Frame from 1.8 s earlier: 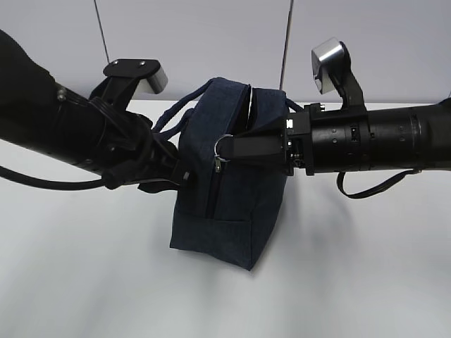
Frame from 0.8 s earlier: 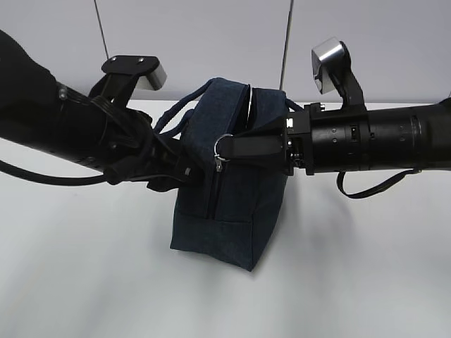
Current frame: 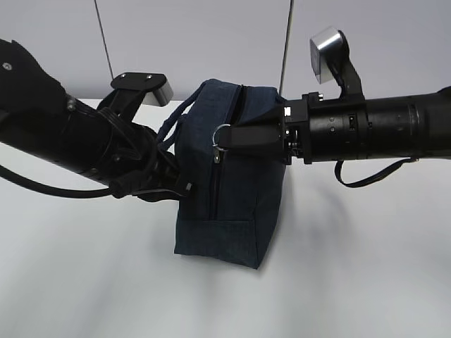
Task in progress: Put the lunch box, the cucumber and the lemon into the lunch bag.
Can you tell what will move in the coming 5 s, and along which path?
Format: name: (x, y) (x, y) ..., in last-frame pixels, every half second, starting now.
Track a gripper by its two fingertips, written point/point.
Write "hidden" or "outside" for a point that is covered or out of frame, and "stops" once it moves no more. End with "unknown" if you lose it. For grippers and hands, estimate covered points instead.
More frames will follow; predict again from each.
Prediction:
dark blue lunch bag: (228, 173) (227, 174) (227, 175) (228, 175) (228, 176) (228, 177) (228, 180) (229, 182) (229, 186) (224, 195) (218, 210)
robot's left gripper: (194, 192)/(194, 193) (194, 198)/(194, 198) (194, 199)/(194, 199) (200, 206)/(200, 206) (200, 206)/(200, 206) (200, 207)/(200, 207) (197, 213)/(197, 213) (195, 216)/(195, 216) (193, 223)/(193, 223) (189, 229)/(189, 229) (172, 250)/(172, 250)
robot's right gripper: (218, 140)/(218, 140) (216, 127)/(216, 127) (216, 125)/(216, 125) (215, 119)/(215, 119) (215, 119)/(215, 119) (216, 119)/(216, 119) (219, 101)/(219, 101) (226, 100)/(226, 100) (232, 94)/(232, 94) (242, 77)/(242, 77) (247, 80)/(247, 80)

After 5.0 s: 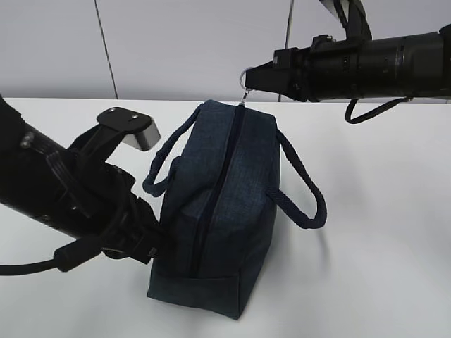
dark blue lunch bag: (218, 210) (212, 219) (211, 220) (211, 220) (210, 220) (210, 220) (207, 219) (203, 219) (200, 218) (194, 216) (183, 203)
robot's left gripper: (172, 250)/(172, 250) (162, 265)/(162, 265) (161, 261)/(168, 266) (151, 228)/(173, 244) (131, 110)/(155, 114) (167, 114)/(189, 114) (174, 139)/(196, 139) (186, 145)/(195, 144) (186, 149)/(186, 149) (183, 145)/(183, 145) (176, 133)/(176, 133)
robot's right gripper: (247, 80)/(247, 80) (246, 89)/(246, 89) (244, 89)/(244, 89) (243, 87)/(243, 87) (238, 87)/(238, 87) (238, 87)/(238, 87) (238, 87)/(238, 87) (238, 87)/(238, 87) (240, 88)/(240, 88) (242, 89)/(242, 89) (241, 92)/(241, 92)

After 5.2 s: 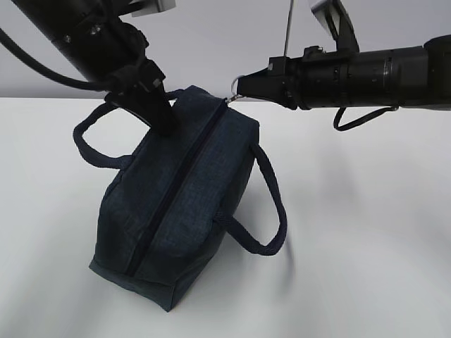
dark blue lunch bag: (179, 198) (178, 183) (186, 184) (188, 184) (179, 182) (173, 179) (173, 183) (179, 182) (198, 172) (216, 163) (225, 158)
robot's left gripper: (174, 131)/(175, 131) (171, 120)/(171, 120) (191, 121)/(191, 121) (183, 101)/(183, 101) (178, 93)/(178, 93) (175, 96)/(175, 96) (173, 101)/(173, 101) (167, 95)/(167, 95) (212, 70)/(212, 70) (226, 78)/(226, 78) (208, 92)/(208, 92)
robot's right gripper: (240, 88)/(240, 88) (243, 73)/(243, 73) (247, 74)/(247, 74) (246, 82)/(246, 82) (242, 89)/(242, 89) (241, 89)/(241, 89) (236, 86)/(249, 91) (291, 29)/(304, 39) (299, 13)/(312, 23) stops

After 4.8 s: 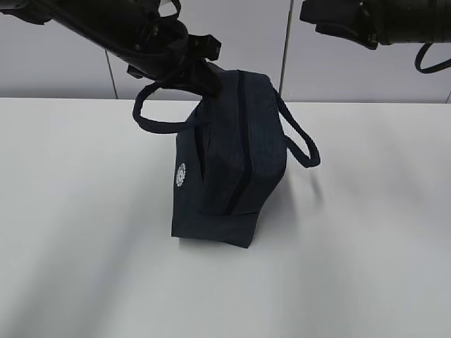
dark blue lunch bag: (228, 156) (218, 160) stops
robot's left gripper: (219, 88)/(219, 88) (188, 97)/(198, 94) (173, 96)/(194, 94) (120, 32)/(144, 34) (2, 14)/(32, 20) outside stops
robot's right gripper: (299, 13)/(312, 24) (299, 13)/(312, 24) (298, 16)/(312, 27) outside outside outside stops

